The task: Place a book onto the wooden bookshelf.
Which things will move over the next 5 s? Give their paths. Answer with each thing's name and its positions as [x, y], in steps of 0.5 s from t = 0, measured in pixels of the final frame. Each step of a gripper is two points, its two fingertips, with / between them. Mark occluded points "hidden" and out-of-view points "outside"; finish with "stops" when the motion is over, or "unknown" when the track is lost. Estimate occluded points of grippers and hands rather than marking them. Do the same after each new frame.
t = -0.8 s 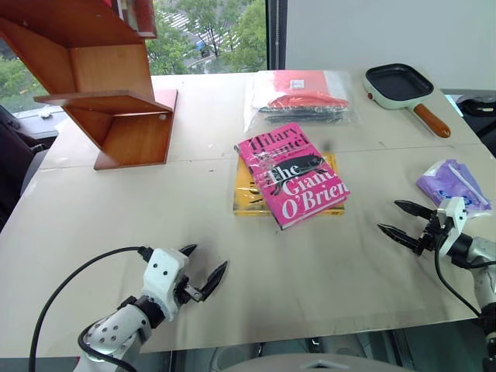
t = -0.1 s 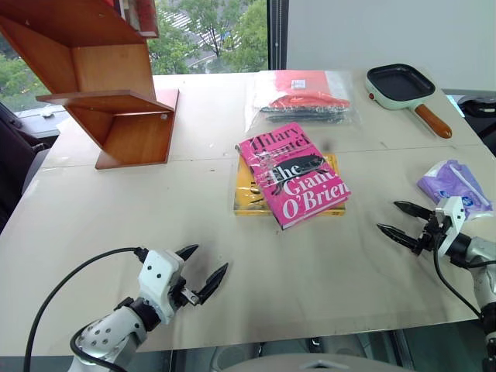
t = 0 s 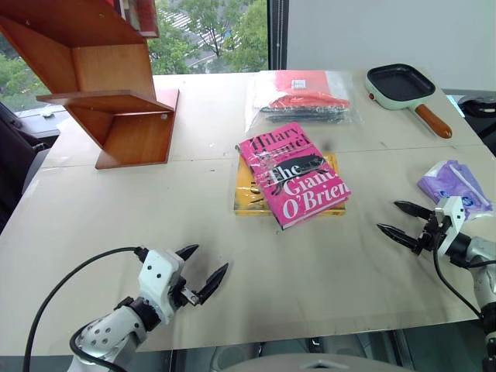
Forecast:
pink book: [292, 174] [291, 174] [286, 174] [272, 178] [258, 182] [246, 185] [250, 184] [258, 183] [264, 182] [248, 80] [154, 22]
yellow book: [288, 184] [287, 184] [283, 184] [282, 184] [281, 184] [280, 184] [283, 184] [291, 183] [300, 181] stops
left gripper: [198, 245]/[229, 263] [191, 225]/[216, 252] [175, 208]/[198, 243] [171, 212]/[195, 248] [166, 217]/[191, 252] [161, 220]/[187, 253] [193, 196]/[199, 218] [227, 182]/[222, 196] [247, 185]/[242, 195] [226, 89]/[214, 89] [122, 27]/[119, 42]
right gripper: [393, 202]/[377, 225] [387, 172]/[383, 177] [329, 147]/[327, 151] [312, 154]/[310, 158] [294, 161]/[293, 166] [282, 165]/[281, 170] [344, 174]/[341, 202] [379, 181]/[376, 223] [374, 181]/[370, 226] [371, 140]/[364, 178] [361, 95]/[359, 127]

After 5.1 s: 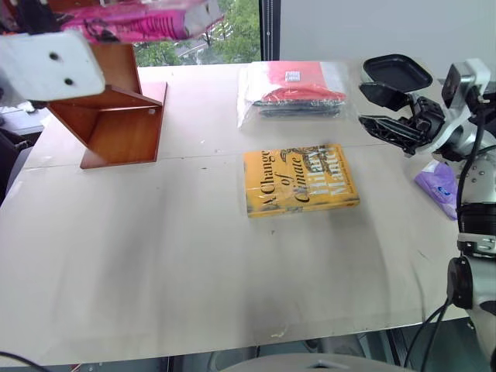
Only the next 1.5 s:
pink book: [132, 14] [114, 37] [97, 60] [91, 79]
yellow book: [300, 180] [298, 180] [295, 180] [289, 180]
left gripper: [97, 18]/[97, 37] [86, 37]/[86, 54] [74, 56]/[76, 71] [47, 67]/[51, 90]

